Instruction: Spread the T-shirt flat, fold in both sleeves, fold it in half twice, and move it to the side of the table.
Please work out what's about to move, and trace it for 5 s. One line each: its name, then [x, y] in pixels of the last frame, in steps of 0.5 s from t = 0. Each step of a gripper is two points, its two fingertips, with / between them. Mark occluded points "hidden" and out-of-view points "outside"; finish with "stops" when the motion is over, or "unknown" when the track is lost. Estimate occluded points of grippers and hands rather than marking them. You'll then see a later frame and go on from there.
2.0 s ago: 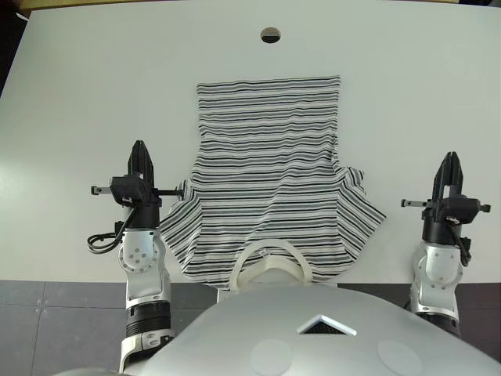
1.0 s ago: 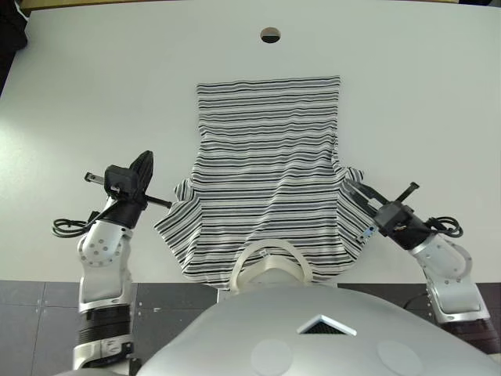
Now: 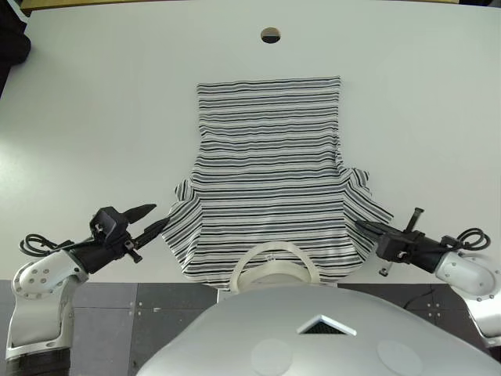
left gripper: [157, 205]/[170, 219] [164, 212]/[171, 218] [168, 209]/[170, 212] [233, 197]/[236, 203] [249, 207]/[256, 221] [243, 207]/[248, 217] [236, 207]/[240, 212] [229, 205]/[233, 211] [219, 200]/[228, 214] [214, 216]/[221, 236] [216, 229]/[220, 254]
right gripper: [355, 223]/[357, 220] [362, 217]/[364, 213] [368, 198]/[370, 194] [370, 196]/[375, 191] [371, 198]/[387, 187] [362, 201]/[374, 192] [352, 204]/[360, 197] [336, 215]/[342, 203] [312, 238]/[316, 211] [325, 236]/[326, 209] [334, 244]/[331, 218]

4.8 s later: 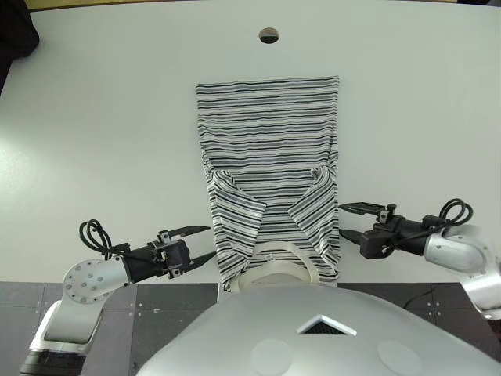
black and white striped T-shirt: [272, 181] [271, 181] [271, 182] [282, 194] [280, 163] [278, 144] [278, 142] [277, 140] [277, 140] [277, 156] [277, 172]
left gripper: [211, 228]/[217, 252] [223, 230]/[224, 257] [234, 244]/[228, 261] [229, 269]/[228, 274] [223, 173]/[224, 178] [218, 104]/[221, 107] [215, 74]/[219, 77] [229, 86]/[233, 89] [269, 163]/[270, 166] [261, 160]/[261, 163] [241, 143]/[242, 147]
right gripper: [338, 231]/[338, 206] [329, 263]/[321, 237] [327, 264]/[320, 256] [342, 279]/[340, 275] [336, 186]/[337, 179] [333, 124]/[336, 115] [333, 106]/[335, 101] [333, 99]/[334, 96] [332, 110]/[332, 107] [315, 175]/[315, 172] [303, 230]/[303, 226]

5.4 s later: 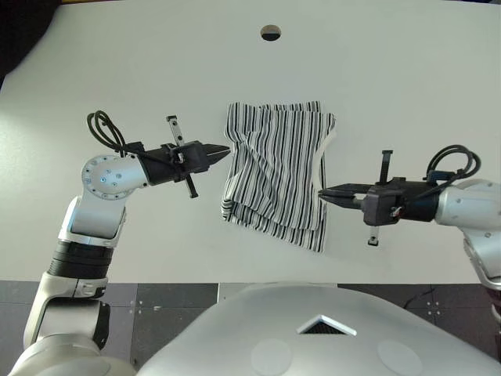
black and white striped T-shirt: [277, 172] [276, 173] [274, 175] [274, 175] [276, 178] [281, 183] [286, 188] [285, 163] [282, 154] [283, 150] [284, 148]
left gripper: [229, 147]/[231, 150] [236, 211]/[236, 214] [226, 221]/[227, 228] [212, 196]/[214, 212] [224, 195]/[225, 212] [233, 199]/[234, 212] [242, 203]/[243, 212] [238, 141]/[243, 152] [217, 103]/[226, 112] [184, 82]/[194, 87] [164, 92]/[168, 92]
right gripper: [318, 196]/[318, 192] [342, 192]/[342, 189] [341, 204]/[341, 197] [331, 217]/[328, 201] [323, 227]/[316, 209] [325, 225]/[317, 210] [328, 224]/[318, 212] [329, 176]/[324, 160] [336, 135]/[339, 121] [325, 120]/[334, 114] [266, 143]/[268, 139]

